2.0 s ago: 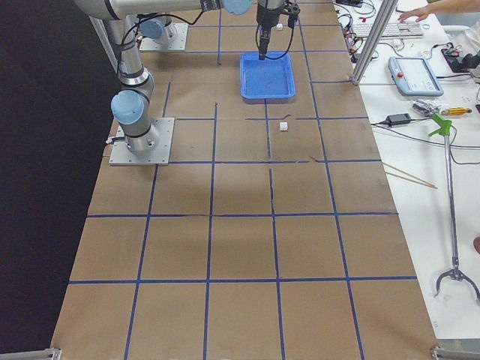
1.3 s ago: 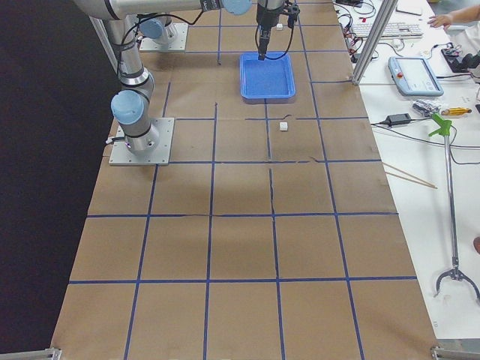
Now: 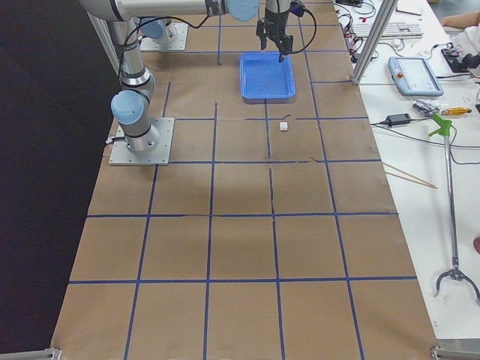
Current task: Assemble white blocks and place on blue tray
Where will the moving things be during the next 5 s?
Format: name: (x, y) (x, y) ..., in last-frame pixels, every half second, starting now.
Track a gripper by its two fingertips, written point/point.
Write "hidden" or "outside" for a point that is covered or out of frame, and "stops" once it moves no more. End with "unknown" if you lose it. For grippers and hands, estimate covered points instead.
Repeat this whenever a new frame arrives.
white block: hidden hidden hidden (279, 26) (279, 26) (279, 26) (281, 24) (278, 42) (272, 62) hidden hidden
robot's left gripper: outside outside outside/(270, 2) (280, 7)/(281, 15) (281, 20)/(282, 29) (280, 25)/(280, 31) (283, 25)/(281, 28) (283, 41)/(279, 44) (276, 62)/(270, 64) (268, 71)/(261, 71) (267, 73)/(261, 73)
robot's right gripper: (264, 51)/(281, 62) (272, 67)/(295, 72) (278, 81)/(301, 81) (277, 97)/(298, 96) (279, 115)/(299, 114) (278, 124)/(297, 123) (273, 126)/(292, 125) (274, 126)/(289, 126) (280, 126)/(287, 125) (286, 119)/(293, 118) (278, 105)/(285, 104)

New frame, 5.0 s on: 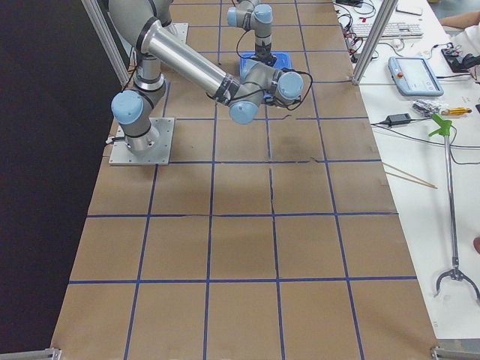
robot's left gripper: (267, 73)/(261, 74) (271, 74)/(259, 75) (274, 54)/(257, 55) (272, 23)/(253, 24) outside/(253, 6) outside outside stops
robot's right gripper: (276, 104)/(284, 104) (271, 104)/(279, 103) (274, 104)/(282, 104) (273, 90)/(280, 89) (270, 77)/(277, 76) (266, 78)/(273, 77) (264, 80)/(270, 80) stops

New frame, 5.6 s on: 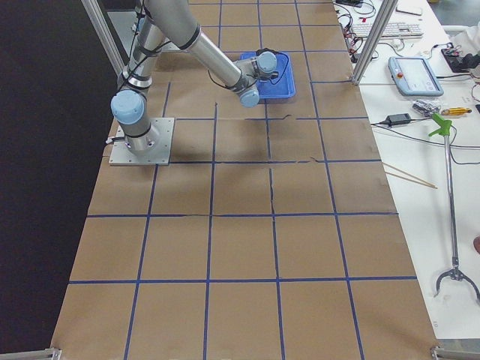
robot's right gripper: (260, 78)/(266, 79) (260, 78)/(266, 79) (260, 79)/(266, 79) (260, 79)/(266, 79) (259, 78)/(268, 79) (258, 78)/(268, 79) (259, 78)/(270, 78) (261, 75)/(276, 76) (264, 67)/(282, 70) (263, 65)/(280, 73) (264, 62)/(277, 75)

